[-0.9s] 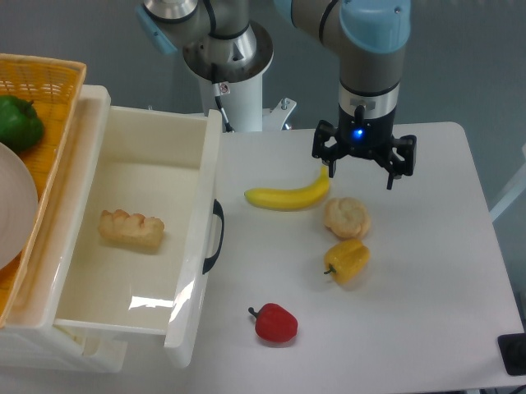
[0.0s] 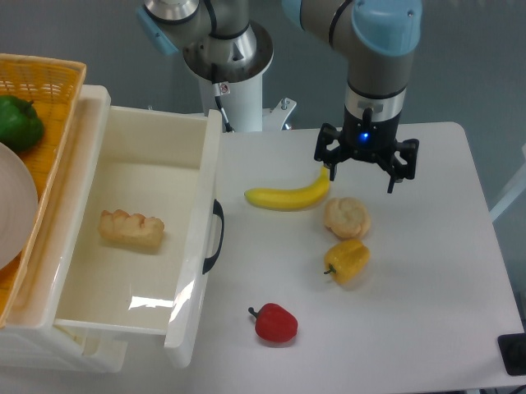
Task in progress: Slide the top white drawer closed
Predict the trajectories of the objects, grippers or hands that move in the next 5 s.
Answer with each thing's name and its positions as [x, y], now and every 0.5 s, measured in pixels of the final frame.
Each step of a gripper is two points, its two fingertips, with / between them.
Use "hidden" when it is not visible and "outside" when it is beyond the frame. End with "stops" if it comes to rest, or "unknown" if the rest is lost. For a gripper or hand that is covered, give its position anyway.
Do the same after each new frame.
white drawer with black handle: [138, 228] [138, 228] [138, 228] [138, 228] [138, 228] [138, 228] [138, 228] [138, 228] [131, 227] [122, 226] [113, 225]
oblong ridged bread loaf: [131, 230] [131, 230] [131, 230] [131, 230] [131, 230] [131, 230] [131, 230] [131, 230] [125, 229] [117, 228] [109, 227]
gripper: [388, 188]/[335, 176] [373, 199]/[323, 189] [344, 219]/[295, 210] [332, 234]/[286, 230] [317, 248]/[272, 246] [295, 260]/[251, 255] [287, 262]/[242, 256] [277, 263]/[232, 258] [273, 263]/[228, 257] [266, 262]/[220, 256] [255, 262]/[208, 256]

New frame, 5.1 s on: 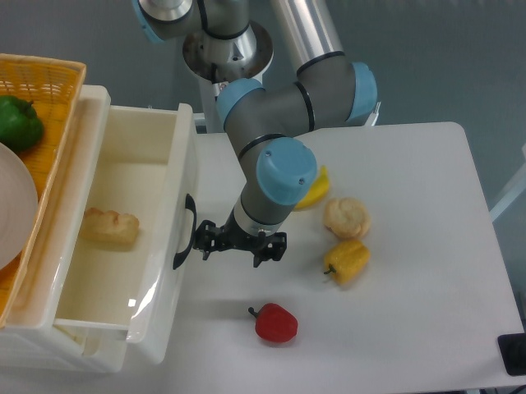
white drawer with black handle: [111, 225] [95, 223] [79, 221] [67, 220] [58, 219] [51, 218] [46, 218] stops
oblong ridged bread loaf: [107, 227] [92, 225] [77, 224] hidden hidden hidden hidden hidden hidden hidden hidden
gripper: [254, 262]/[207, 256] [240, 264]/[193, 256] [227, 263]/[179, 253] [211, 264]/[163, 252] [207, 263]/[159, 251] [201, 261]/[152, 249] [195, 261]/[146, 249] [192, 261]/[143, 249] [193, 261]/[144, 249] [237, 260]/[189, 248] [303, 242]/[254, 225]

